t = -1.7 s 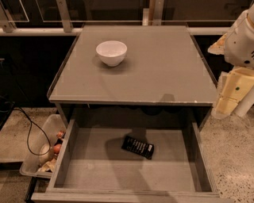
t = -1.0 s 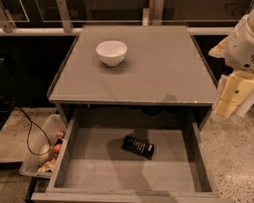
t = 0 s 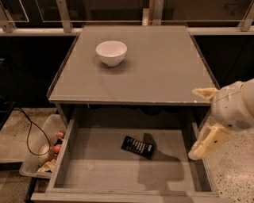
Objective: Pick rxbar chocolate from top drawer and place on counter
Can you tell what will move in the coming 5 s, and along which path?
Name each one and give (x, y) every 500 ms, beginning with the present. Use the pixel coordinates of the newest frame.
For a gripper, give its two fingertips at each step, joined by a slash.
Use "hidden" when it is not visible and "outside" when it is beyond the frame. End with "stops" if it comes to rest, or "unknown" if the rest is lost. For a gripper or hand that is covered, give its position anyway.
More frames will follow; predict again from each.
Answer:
robot gripper with yellow fingers: (192, 92)/(191, 157) (190, 89)/(188, 155) (183, 94)/(179, 157) (174, 104)/(168, 161) (164, 113)/(156, 165) (162, 113)/(154, 165) (156, 115)/(147, 165) (149, 117)/(141, 165) (146, 119)/(139, 166) (146, 121)/(138, 167) (147, 123)/(139, 168)

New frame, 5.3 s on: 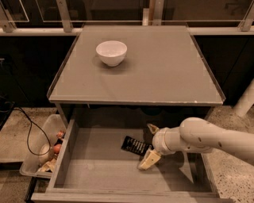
black rxbar chocolate bar: (138, 147) (138, 147) (138, 147) (138, 147) (137, 144) (137, 142) (139, 144) stops
robot gripper with yellow fingers: (148, 124)/(139, 168) (143, 131)/(139, 168) (141, 136)/(139, 168) (140, 138)/(139, 164) (140, 140)/(139, 157) (139, 142)/(138, 149) (142, 142)/(141, 146) (149, 143)/(148, 147) (151, 144)/(150, 148) (150, 144)/(149, 148) (151, 132)/(146, 157)

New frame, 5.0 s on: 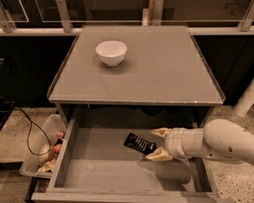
black rxbar chocolate bar: (140, 144) (140, 144) (140, 144) (140, 144) (140, 144) (140, 144) (140, 144) (139, 146) (139, 147) (138, 152) (139, 152)
robot gripper with yellow fingers: (151, 132)/(146, 157) (154, 120)/(147, 167) (154, 119)/(145, 168) (151, 122)/(141, 169) (150, 124)/(139, 169) (150, 125)/(139, 170) (146, 130)/(137, 166) (143, 136)/(137, 163) (140, 141)/(136, 160) (140, 145)/(136, 159) (142, 146)/(139, 160)

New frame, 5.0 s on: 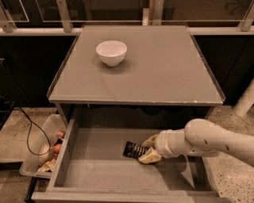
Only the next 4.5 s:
black rxbar chocolate bar: (139, 152) (144, 149) (152, 142) (155, 126) (150, 97) (144, 67) (138, 61) (145, 74) (151, 80) (151, 80)
robot gripper with yellow fingers: (142, 146)/(139, 160) (145, 142)/(142, 158) (153, 135)/(150, 152) (157, 119)/(155, 137) (152, 89)/(150, 106) (148, 59)/(145, 75) (141, 53)/(139, 67) (148, 67)/(147, 80) (154, 73)/(152, 86) (154, 72)/(152, 86)

